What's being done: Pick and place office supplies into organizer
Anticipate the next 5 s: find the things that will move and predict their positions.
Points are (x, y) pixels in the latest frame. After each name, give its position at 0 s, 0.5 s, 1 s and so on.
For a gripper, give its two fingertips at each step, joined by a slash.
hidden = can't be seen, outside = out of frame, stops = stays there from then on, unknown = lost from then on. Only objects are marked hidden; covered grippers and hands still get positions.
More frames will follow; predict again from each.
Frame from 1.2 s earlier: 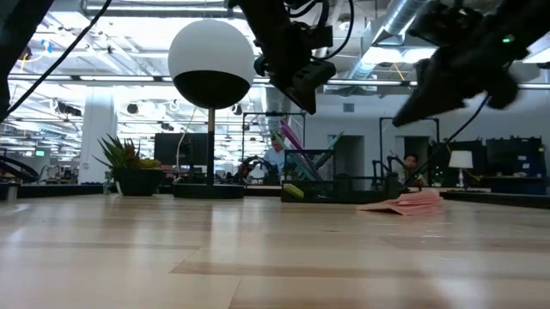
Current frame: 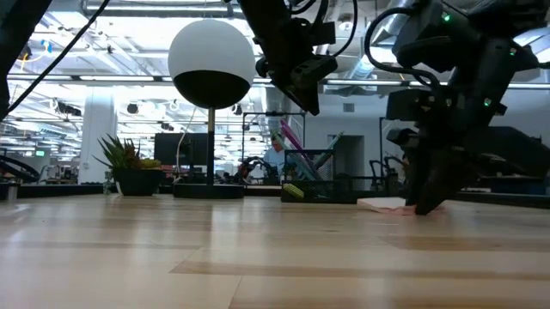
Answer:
pink sticky note pad: (401, 205) (388, 173) (376, 140) (373, 157) (373, 186) (373, 189) (373, 191) stops
robot's left gripper: (309, 109)/(316, 113) (308, 111)/(314, 114) (306, 111)/(313, 115) (307, 111)/(314, 114) (307, 111)/(314, 114) (307, 111)/(314, 114) (255, 43)/(261, 42) outside outside outside outside
robot's right gripper: (425, 225)/(415, 219) (387, 185)/(387, 185) (371, 125)/(371, 125) (373, 148)/(373, 148) (368, 178)/(368, 178) (358, 174)/(357, 169) (388, 96)/(387, 94) (478, 7)/(472, 18) outside (497, 12)/(481, 25) (484, 15)/(468, 27)

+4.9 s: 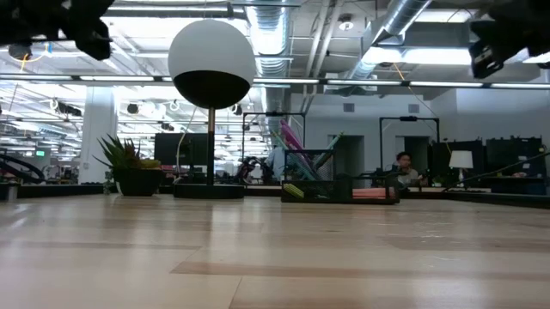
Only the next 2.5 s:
robot's left gripper: outside (115, 12)/outside (121, 44)/(107, 33) (122, 53)/(108, 42) stops
robot's right gripper: (492, 9)/(476, 22) (478, 27)/(463, 39) (472, 40)/(458, 51) stops

